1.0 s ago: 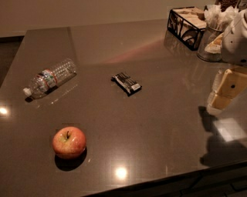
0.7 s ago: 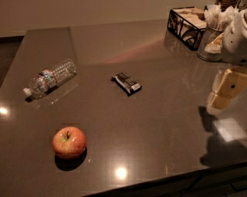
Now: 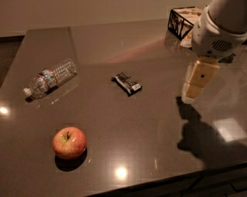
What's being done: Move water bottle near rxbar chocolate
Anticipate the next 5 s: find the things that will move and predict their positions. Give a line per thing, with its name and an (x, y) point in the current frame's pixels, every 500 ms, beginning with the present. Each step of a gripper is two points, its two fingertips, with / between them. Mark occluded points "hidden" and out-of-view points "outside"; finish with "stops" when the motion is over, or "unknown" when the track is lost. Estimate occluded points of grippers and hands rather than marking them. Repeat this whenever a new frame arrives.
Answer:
clear plastic water bottle: (52, 78) (52, 78) (52, 78) (52, 78) (52, 78) (52, 78) (52, 78) (52, 78) (52, 78) (57, 78) (72, 70)
robot gripper: (188, 101)/(183, 44) (162, 96)/(154, 43) (137, 93)/(125, 43) (124, 87)/(109, 43) (111, 82)/(92, 43) (97, 78)/(76, 42) (80, 76)/(59, 42) (72, 80)/(51, 50) (68, 85)/(51, 60) (71, 80)/(64, 66) (85, 73)/(79, 60)

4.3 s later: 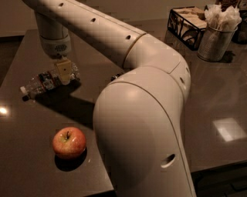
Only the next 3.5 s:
clear plastic water bottle: (52, 80) (67, 73) (82, 66) (97, 61) (112, 62) (121, 63) stops
robot gripper: (66, 82)/(59, 68) (80, 76)/(74, 62) (95, 69)/(89, 56) (109, 65)/(104, 52) (124, 65)/(119, 53) (134, 67)/(128, 52) (135, 69)/(125, 48) (136, 71)/(121, 44)

